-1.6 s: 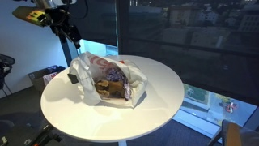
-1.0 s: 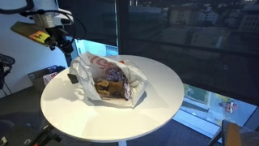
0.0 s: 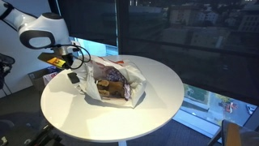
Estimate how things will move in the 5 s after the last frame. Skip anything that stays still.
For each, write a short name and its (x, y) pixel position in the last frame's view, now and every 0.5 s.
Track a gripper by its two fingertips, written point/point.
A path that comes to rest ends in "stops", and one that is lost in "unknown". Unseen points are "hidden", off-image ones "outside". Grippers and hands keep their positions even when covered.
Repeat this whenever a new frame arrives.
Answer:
plush strawberry with green leaves: hidden hidden hidden hidden hidden hidden (102, 45) (110, 40) (105, 40) (96, 44) (96, 56)
gripper: (76, 74)/(64, 70) (87, 76)/(77, 74) (95, 75)/(85, 75) (96, 76)/(91, 76) (95, 73)/(94, 73) (95, 59)/(94, 59) (101, 46)/(100, 46) (109, 41)/(107, 41) (102, 41)/(102, 41) (89, 46)/(89, 46) (80, 66)/(80, 65)

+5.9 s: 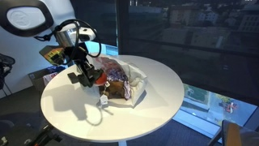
plush strawberry with green leaves: (96, 78) (107, 72) (112, 75) stops
gripper: (92, 81)/(90, 81) (105, 75)/(104, 75) (114, 74)/(108, 74) (115, 77)/(104, 77) (96, 61)/(85, 60) (80, 60)/(66, 57) (67, 72)/(53, 69) (66, 79)/(51, 77) (72, 85)/(58, 83) (80, 93)/(69, 90) (90, 93)/(80, 92)

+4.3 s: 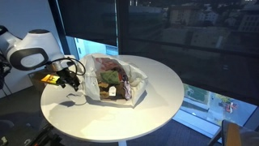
gripper: (76, 90)/(64, 88) (88, 94)/(78, 93) (93, 91)/(83, 91) (96, 90)/(86, 91) (97, 87)/(87, 87) (94, 86)/(88, 86) (92, 88)/(88, 88) (86, 91)/(81, 91) (84, 95)/(75, 92) (85, 95)/(78, 94) (84, 96)/(80, 96)

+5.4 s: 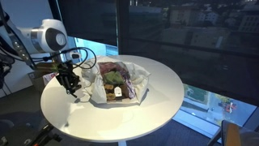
black and silver stapler: (74, 90) (84, 69) (94, 56) (110, 64) (115, 66) (118, 68) (121, 69) (128, 85) (134, 100) (136, 107) (136, 107)
gripper: (74, 93)/(69, 93) (83, 72)/(79, 71) (91, 60)/(88, 57) (107, 68)/(104, 64) (116, 91)/(113, 87) (117, 83)/(113, 81) (119, 71)/(115, 68) (129, 66)/(118, 63) (113, 57)/(103, 56) (93, 57)/(82, 55) (85, 73)/(75, 68)

